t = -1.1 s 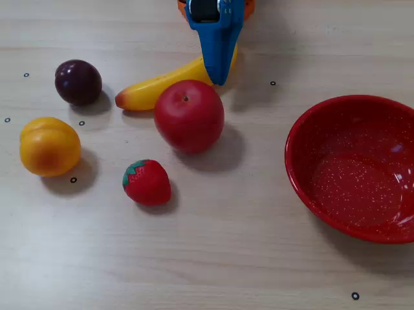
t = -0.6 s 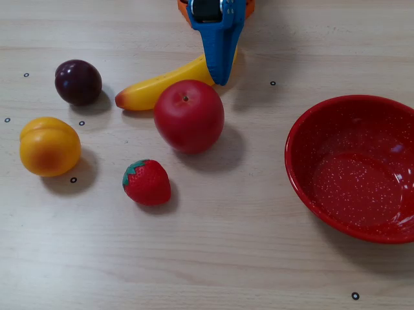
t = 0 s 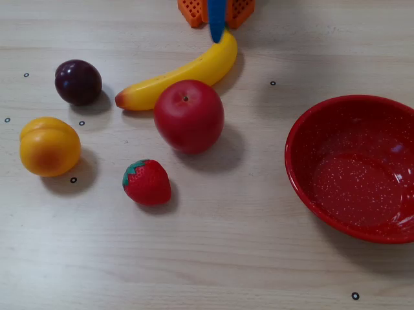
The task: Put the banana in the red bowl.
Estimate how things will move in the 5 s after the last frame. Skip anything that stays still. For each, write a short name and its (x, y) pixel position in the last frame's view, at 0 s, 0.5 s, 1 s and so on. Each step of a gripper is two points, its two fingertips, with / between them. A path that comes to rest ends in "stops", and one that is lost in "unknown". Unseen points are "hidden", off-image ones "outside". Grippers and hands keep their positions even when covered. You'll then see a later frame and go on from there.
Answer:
yellow banana: (184, 78) (184, 78) (185, 78) (184, 78) (183, 77) (183, 75) (182, 68) (190, 27) (359, 53) (391, 136) (389, 161)
blue robot gripper: (216, 40)/(217, 42) (180, 44)/(182, 46) (177, 45)/(195, 58) (177, 51)/(204, 73) (179, 65)/(207, 86) (179, 71)/(204, 90) (180, 66)/(198, 85) (193, 32)/(204, 57) (351, 49)/(384, 83) (383, 129)/(413, 163) (384, 150)/(413, 187)

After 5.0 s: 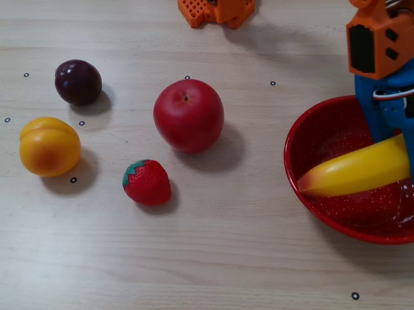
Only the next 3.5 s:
yellow banana: (389, 161) (378, 165) (373, 168) (372, 168) (372, 169) (372, 168) (372, 167) (372, 164)
red speckled bowl: (367, 170) (360, 172) (354, 173) stops
blue robot gripper: (384, 150)/(413, 187) (376, 153)/(410, 194) (349, 150)/(391, 187) outside outside outside (211, 82)/(215, 83) (211, 82)/(216, 83)

